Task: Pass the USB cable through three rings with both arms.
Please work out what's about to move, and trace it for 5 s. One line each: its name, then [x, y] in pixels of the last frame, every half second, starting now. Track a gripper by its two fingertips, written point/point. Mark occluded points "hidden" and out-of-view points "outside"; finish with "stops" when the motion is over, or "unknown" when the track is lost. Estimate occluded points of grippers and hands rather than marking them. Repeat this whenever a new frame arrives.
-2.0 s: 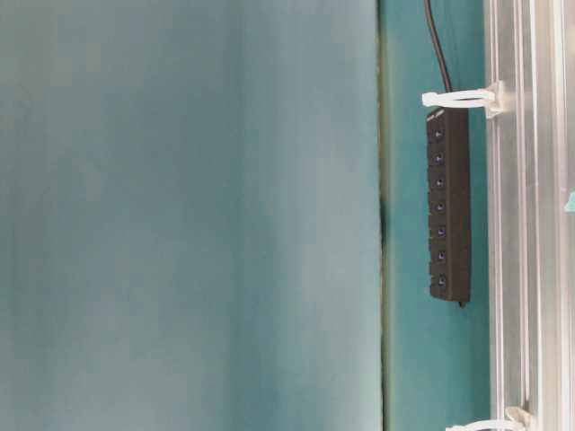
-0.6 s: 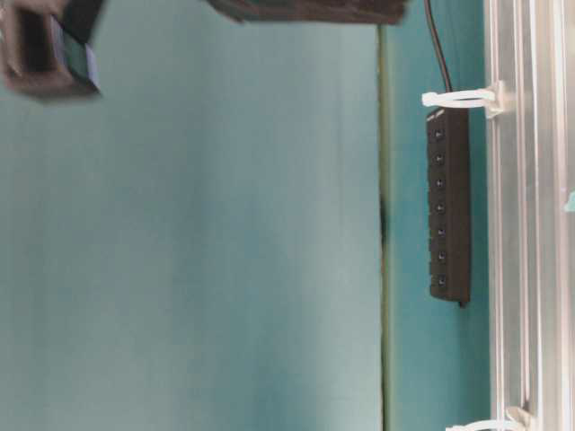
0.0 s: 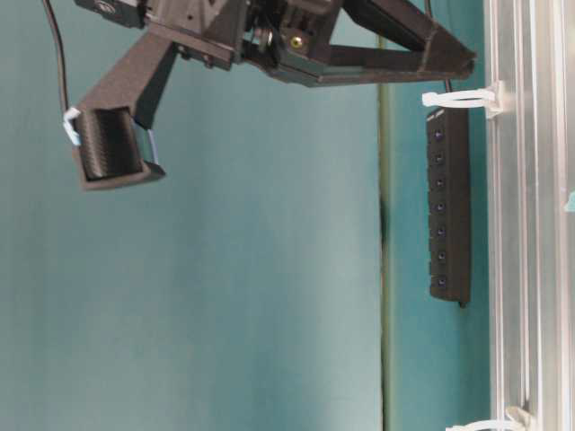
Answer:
black USB cable: hidden hidden hidden hidden hidden hidden hidden hidden hidden [542, 56] [447, 45]
right gripper: [475, 57]/[471, 70] [562, 38]/[495, 72] [573, 43]/[555, 75] [573, 50]/[564, 81] [573, 57]/[572, 87] [573, 66]/[573, 88] [573, 77]/[573, 85] [573, 79]/[573, 83] [567, 55]/[565, 59] [554, 16]/[549, 21] [452, 0]/[446, 2]

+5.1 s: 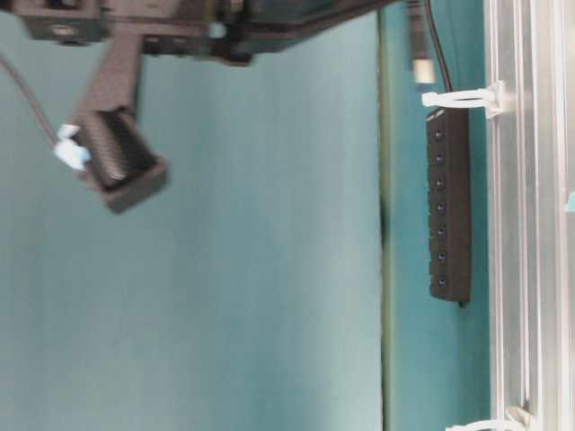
black USB cable: [419, 41] [333, 4] hidden hidden hidden hidden hidden hidden hidden hidden hidden
left gripper: outside outside outside outside outside outside outside [229, 345]/[222, 341] [248, 276]/[241, 273] [302, 197]/[294, 194] [357, 110]/[349, 107]

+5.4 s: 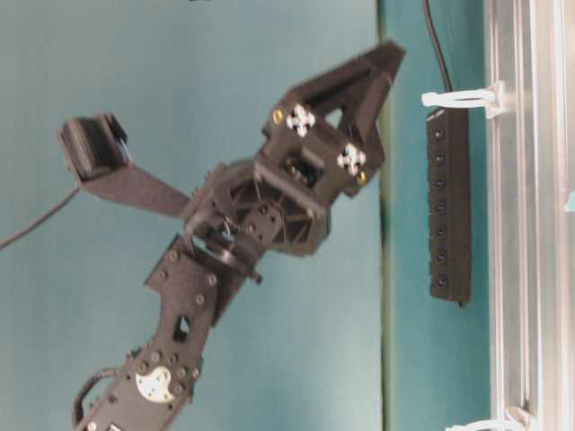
left gripper: [398, 47]/[390, 43] [485, 0]/[474, 0] [452, 0]/[439, 0] [465, 0]/[450, 0] [478, 0]/[462, 0] [491, 0]/[475, 0] [493, 0]/[478, 0] [494, 0]/[481, 0] [494, 0]/[481, 0] [493, 0]/[480, 0] [499, 0]/[489, 0]

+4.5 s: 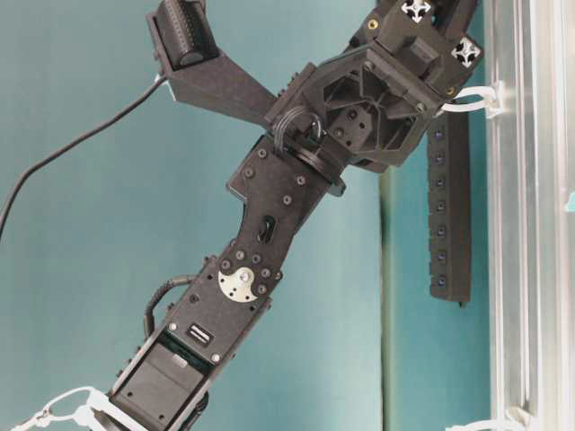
black USB cable: hidden hidden hidden hidden hidden [422, 3] [422, 4] [432, 15] [448, 33] [464, 51] [471, 59]
right gripper: outside outside outside outside outside [439, 0]/[432, 0] [440, 0]/[433, 0] [451, 7]/[444, 8] [470, 19]/[462, 21] [490, 31]/[481, 35] [497, 41]/[488, 45]
left gripper: [493, 0]/[480, 0] [499, 0]/[489, 0] [478, 0]/[469, 0] [452, 1]/[444, 0] [440, 3]/[431, 0] [433, 8]/[425, 5] [432, 12]/[424, 8] [424, 57]/[411, 54] [413, 136]/[390, 133] [401, 215]/[369, 212] [396, 233]/[362, 232]

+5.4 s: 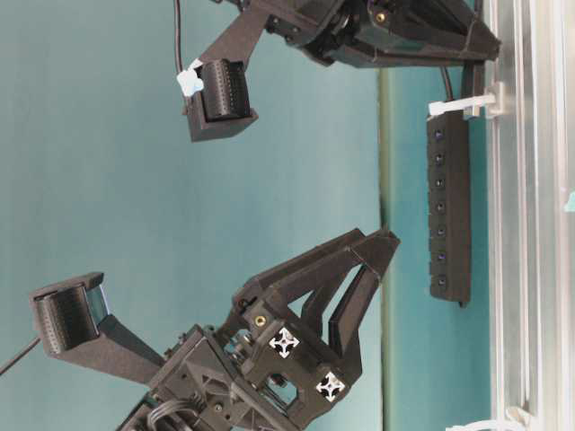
black USB cable: [474, 63] [466, 72] [461, 81] [461, 72] [463, 66] [463, 63] [463, 61] [461, 64] [458, 69] [468, 80] [456, 86]
right gripper: [500, 49]/[491, 54] [490, 67]/[480, 70] [483, 84]/[474, 87] [483, 84]/[474, 87] [485, 85]/[475, 88] [484, 85]/[475, 89] [484, 83]/[475, 87] [502, 70]/[456, 88] [513, 55]/[452, 82] [504, 61]/[445, 86] [485, 90]/[429, 110]
left gripper: [394, 233]/[360, 233] [394, 233]/[360, 232] [411, 221]/[376, 220] [470, 136]/[440, 143] [478, 125]/[450, 130] [480, 119]/[458, 121] [478, 117]/[465, 118] [476, 117]/[465, 117] [473, 125]/[463, 125] [486, 150]/[476, 150] [460, 163]/[451, 162]

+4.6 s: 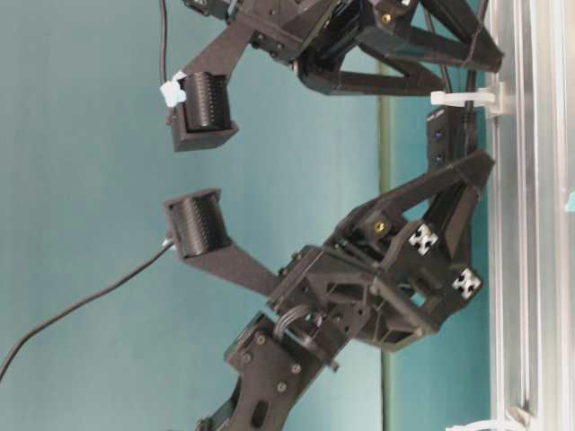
black USB cable: [471, 83] [452, 86] [453, 95] [452, 96] [451, 97] [448, 102] [437, 126] [432, 143] [437, 158] [454, 169] [467, 172]
right gripper: [501, 63]/[444, 87] [481, 97]/[425, 115] [464, 135]/[408, 146] [454, 146]/[415, 155] [444, 157]/[422, 164] [437, 170]/[425, 174] [431, 194]/[421, 196] [428, 215]/[419, 217] [432, 241]/[423, 244] [461, 260]/[451, 262] [481, 262]/[471, 264]
left gripper: [489, 155]/[479, 155] [453, 165]/[444, 164] [423, 190]/[414, 189] [417, 197]/[408, 196] [411, 204]/[402, 202] [411, 213]/[395, 213] [404, 256]/[372, 255] [371, 336]/[340, 321] [351, 394]/[322, 371] [353, 408]/[323, 382] outside

